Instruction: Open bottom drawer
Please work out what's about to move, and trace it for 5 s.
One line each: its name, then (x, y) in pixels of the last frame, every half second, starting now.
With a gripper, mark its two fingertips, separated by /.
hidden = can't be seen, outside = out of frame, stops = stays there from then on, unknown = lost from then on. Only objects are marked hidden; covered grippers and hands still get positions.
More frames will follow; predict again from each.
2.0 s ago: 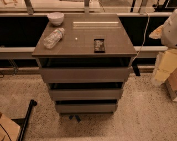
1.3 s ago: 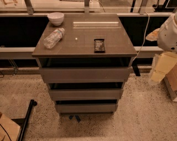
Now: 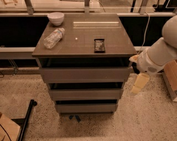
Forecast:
robot gripper: (129, 59)/(133, 94) (124, 69)/(127, 101) (122, 73)/(124, 104) (123, 74)/(125, 104) (121, 79)/(121, 108) (119, 85)/(117, 112) (118, 88)/(114, 115) (119, 93)/(113, 117) (118, 97)/(111, 119) (117, 98)/(111, 120) (116, 99)/(110, 120)

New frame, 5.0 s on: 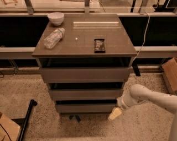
robot gripper: (116, 99)/(110, 120) (113, 98)/(108, 117) (112, 98)/(107, 117) (111, 101)/(106, 119) (109, 102)/(105, 119) (108, 102)/(104, 118) (109, 103)/(105, 118) (109, 103)/(103, 117) (108, 102)/(102, 115) (107, 101)/(101, 114) (106, 105)/(100, 115)

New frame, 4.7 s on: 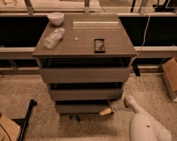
gray drawer: (86, 108) (86, 110) (86, 112) (86, 114) (86, 114) (86, 114) (86, 113) (86, 113) (86, 115) (87, 117) (87, 119)
robot gripper: (107, 101)/(100, 114) (105, 107)/(101, 116) (103, 112)/(101, 118) (102, 115)/(101, 119) (101, 116)/(100, 120) (103, 114)/(101, 121) (105, 112)/(101, 122) (106, 112)/(101, 124) (105, 114)/(100, 125) (106, 118)/(102, 128) (109, 123)/(104, 132)

